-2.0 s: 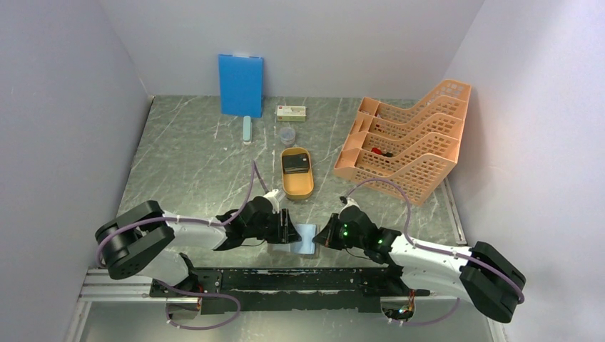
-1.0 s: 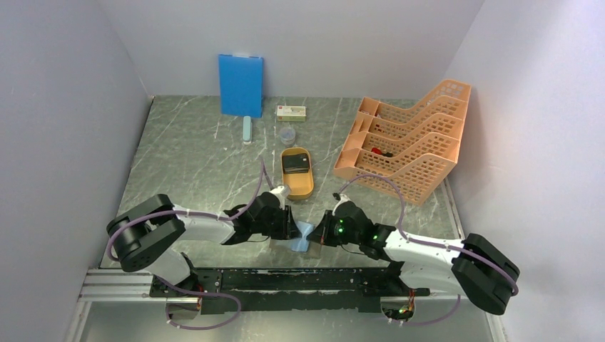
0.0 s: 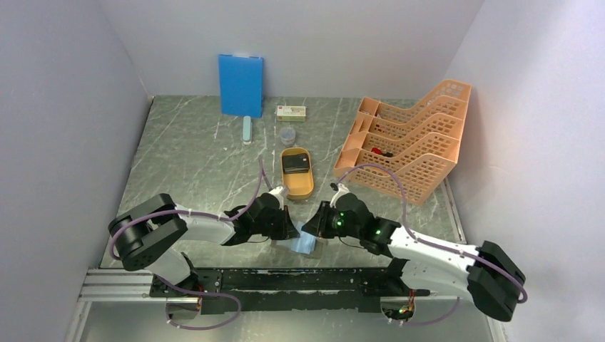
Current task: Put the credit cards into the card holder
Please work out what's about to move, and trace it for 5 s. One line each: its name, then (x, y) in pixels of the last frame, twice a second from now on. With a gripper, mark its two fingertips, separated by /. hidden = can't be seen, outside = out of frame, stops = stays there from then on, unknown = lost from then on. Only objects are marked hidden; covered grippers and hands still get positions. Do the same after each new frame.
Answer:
robot's left gripper: (299, 236)/(299, 236) (299, 236)/(299, 236) (298, 236)/(299, 236) (297, 236)/(300, 236) (288, 236)/(299, 236) (276, 234)/(289, 234) (274, 227)/(286, 228) (285, 227)/(288, 227) (283, 235)/(283, 235) stops
robot's right gripper: (303, 228)/(305, 228) (305, 239)/(306, 239) (308, 239)/(309, 239) (303, 237)/(305, 238) (302, 237)/(305, 237) (295, 234)/(299, 234) (290, 235)/(294, 235) (286, 234)/(290, 234) (295, 236)/(300, 236) (301, 237)/(307, 238) (312, 237)/(318, 238)

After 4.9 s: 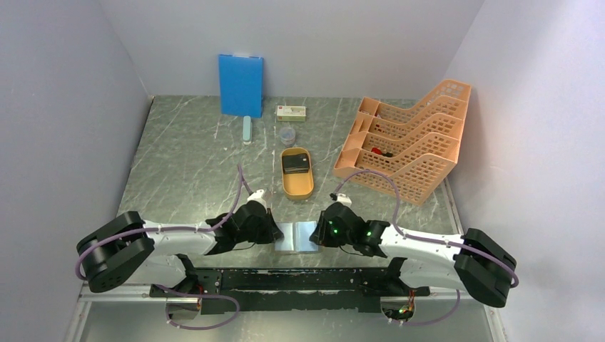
robot's left gripper: (282, 235)/(283, 235) (278, 234)/(285, 234) (280, 227)/(292, 227) (282, 226)/(291, 226) (277, 235)/(284, 235) stops
robot's right gripper: (311, 237)/(317, 238) (308, 228)/(315, 229) (303, 211)/(311, 212) (300, 199)/(309, 200) (293, 189)/(306, 195) (289, 161)/(299, 172) (290, 159)/(299, 172) (293, 161)/(301, 174) (293, 162)/(301, 170) (299, 163)/(302, 167) (299, 163)/(304, 169)

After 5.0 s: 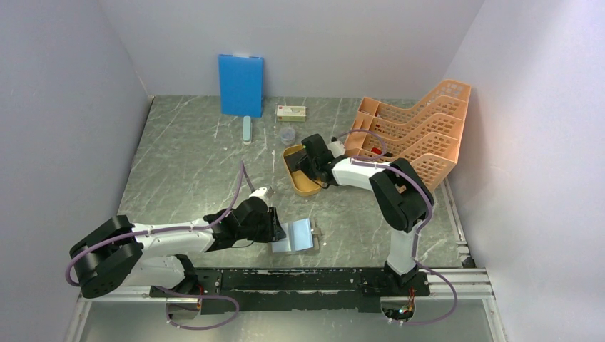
black credit card: (298, 160) (299, 161) (300, 160) (309, 174) (309, 200) (298, 230) (297, 232) (295, 234) stops
robot's left gripper: (277, 235)/(285, 235) (277, 235)/(285, 236) (279, 234)/(287, 234) (281, 230)/(289, 230) (281, 227)/(290, 228) (274, 229)/(283, 230) (270, 235)/(278, 235) (270, 235)/(279, 235) (270, 235)/(279, 235) (268, 234)/(277, 234) (263, 235)/(271, 235)
robot's right gripper: (299, 163)/(304, 169) (301, 164)/(302, 165) (302, 160)/(302, 160) (308, 145)/(309, 145) (317, 215)/(317, 215) (302, 232)/(302, 232) (302, 235)/(302, 235) (300, 236)/(300, 236) stops

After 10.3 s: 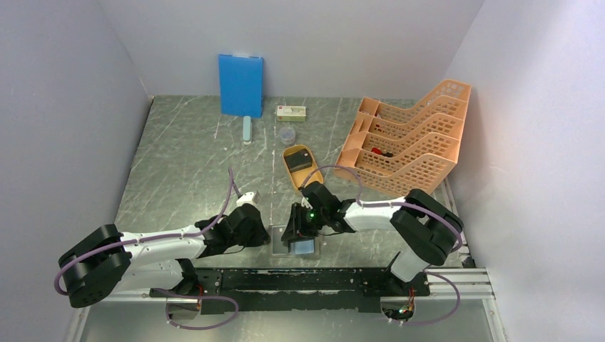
robot's left gripper: (269, 238)/(269, 238) (265, 239)/(266, 239) (260, 238)/(264, 238) (258, 229)/(267, 229) (253, 214)/(271, 215) (246, 207)/(267, 210) (247, 208)/(268, 213) (245, 209)/(266, 213) (243, 214)/(264, 215) stops
robot's right gripper: (282, 239)/(288, 240) (279, 237)/(288, 238) (286, 225)/(299, 224) (296, 227)/(307, 226) (299, 196)/(315, 196) (299, 146)/(315, 151) (305, 139)/(317, 148) (296, 144)/(305, 153) (297, 154)/(304, 165) stops

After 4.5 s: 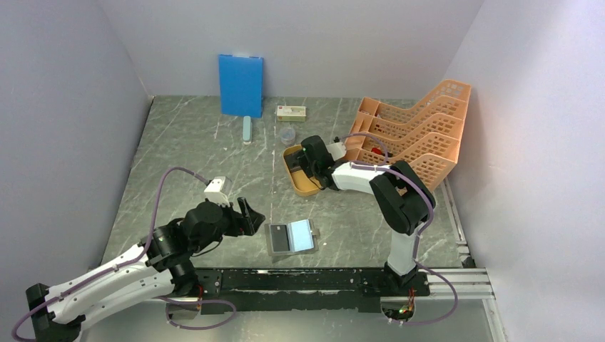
black credit card: (298, 160) (298, 160) (298, 160) (298, 160) (298, 160) (298, 161) (299, 159) (300, 149) (305, 162) (311, 199) (315, 224)
robot's left gripper: (243, 215)/(264, 216) (243, 216)/(264, 217) (243, 218)/(264, 219) (243, 218)/(264, 219) (243, 218)/(264, 219) (243, 219)/(264, 219) (244, 219)/(264, 219) (244, 219)/(265, 219) (253, 207)/(272, 210) (279, 218)/(295, 221) (290, 228)/(305, 231)
robot's right gripper: (295, 153)/(302, 164) (295, 156)/(303, 167) (297, 160)/(305, 170) (294, 159)/(302, 169) (297, 162)/(300, 167) (299, 166)/(301, 168) (300, 161)/(300, 161) (305, 153)/(305, 153) (313, 169)/(313, 169) (322, 227)/(322, 227) (321, 227)/(321, 227)

